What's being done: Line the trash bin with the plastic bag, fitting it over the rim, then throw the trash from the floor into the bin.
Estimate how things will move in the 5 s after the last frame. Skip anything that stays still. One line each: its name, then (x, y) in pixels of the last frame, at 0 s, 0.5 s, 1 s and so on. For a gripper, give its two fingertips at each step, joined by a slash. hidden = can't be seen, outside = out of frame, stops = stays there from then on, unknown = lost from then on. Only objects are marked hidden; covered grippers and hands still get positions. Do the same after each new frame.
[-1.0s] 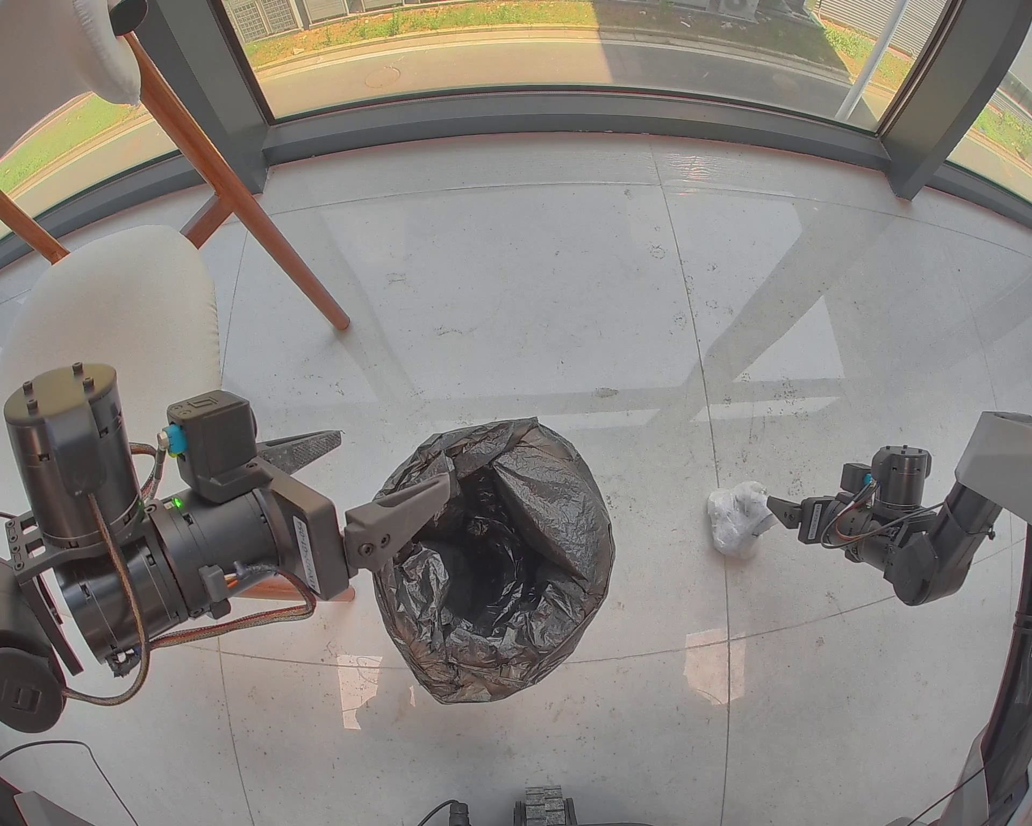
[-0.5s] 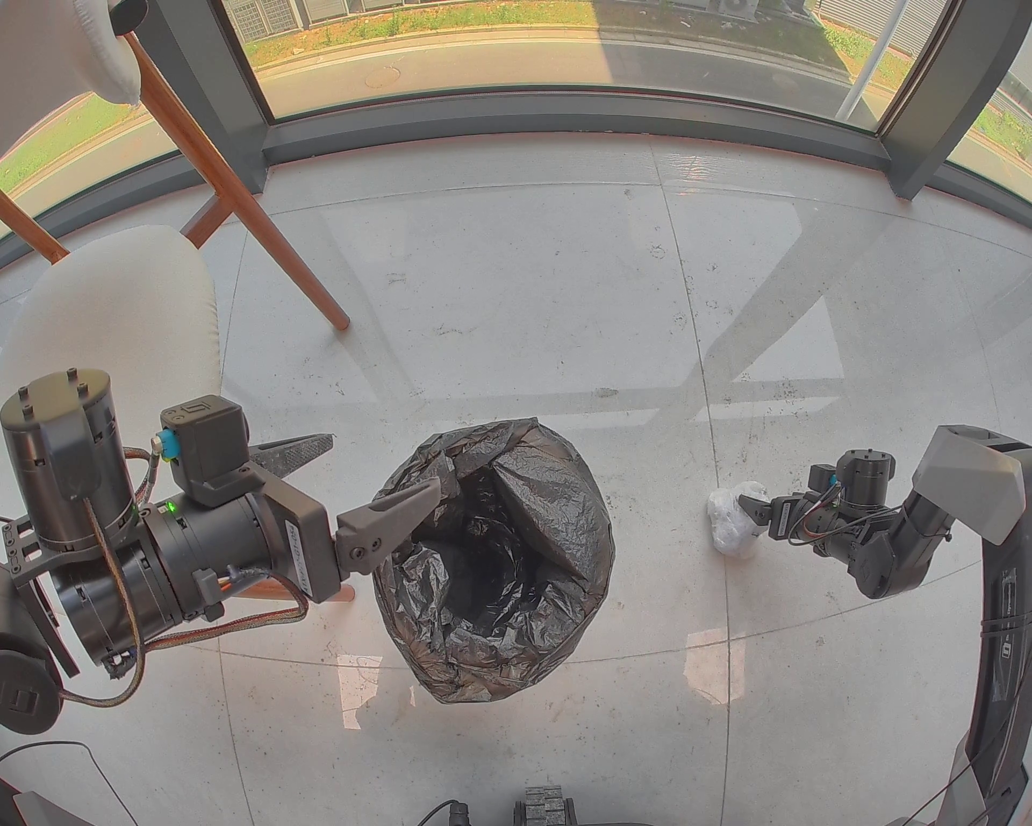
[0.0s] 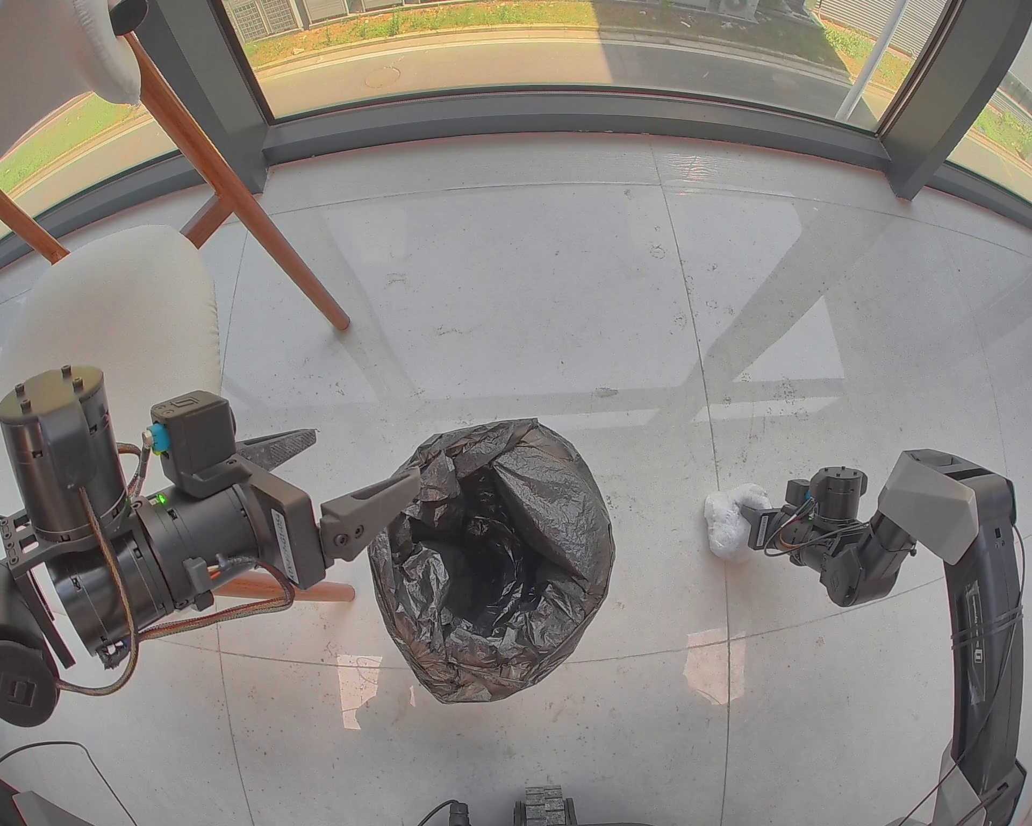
crumpled white plastic bag: (735, 521) (759, 500) (768, 476) (701, 497) (634, 516) (565, 532) (497, 549) stops
robot's left gripper: (310, 439)/(411, 474) (304, 427)/(402, 466) (296, 398)/(394, 437) (294, 395)/(392, 433) (291, 392)/(388, 429) (288, 392)/(386, 428) (277, 394)/(372, 427) (207, 423)/(291, 456) (94, 501)/(165, 525) (60, 630)/(130, 657) (75, 700)/(150, 752)
robot's right gripper: (744, 513)/(755, 513) (768, 490)/(772, 490) (777, 465)/(781, 464) (733, 470)/(737, 468) (622, 493)/(627, 489) (508, 548)/(573, 498) (646, 495)/(711, 460) (846, 441)/(897, 429) (949, 504)/(996, 483) (969, 608)/(1019, 575) (966, 691)/(1022, 659)

